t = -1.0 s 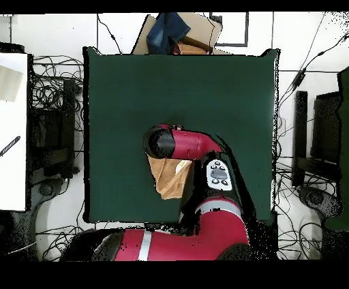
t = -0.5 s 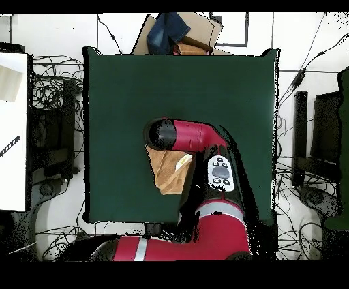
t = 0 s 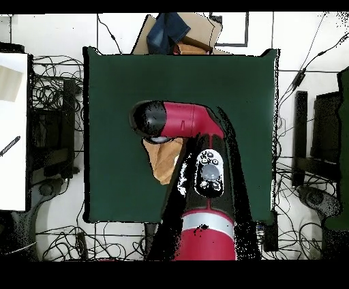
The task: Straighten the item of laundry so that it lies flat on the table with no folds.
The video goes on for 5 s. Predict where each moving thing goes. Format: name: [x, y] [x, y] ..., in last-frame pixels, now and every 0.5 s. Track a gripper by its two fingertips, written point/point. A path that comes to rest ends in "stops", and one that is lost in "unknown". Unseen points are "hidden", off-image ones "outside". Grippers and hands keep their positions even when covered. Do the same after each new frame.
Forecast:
tan towel: [165, 150] [161, 141] [158, 133] hidden hidden hidden [216, 142] [220, 137] [221, 135] [223, 137] [227, 137]
gripper: [167, 124]/[167, 124] [161, 130]/[161, 130] [159, 121]/[159, 121] [143, 122]/[143, 122] [144, 123]/[144, 123] [204, 128]/[204, 128] [243, 140]/[243, 140] [248, 142]/[248, 142] [252, 143]/[252, 143] [259, 145]/[259, 145] [265, 145]/[265, 145]

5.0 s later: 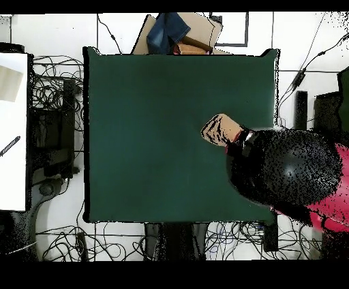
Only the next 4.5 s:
tan towel: [227, 137] [237, 125] [226, 122] [194, 125] [181, 134] [171, 143] [166, 146] stops
gripper: [265, 145]/[265, 145] [272, 133]/[272, 133] [238, 125]/[238, 125] [185, 121]/[185, 121] [151, 118]/[159, 119] [151, 132]/[163, 134] [159, 131]/[171, 133] [200, 118]/[211, 123] [212, 118]/[222, 123] [199, 120]/[209, 124]

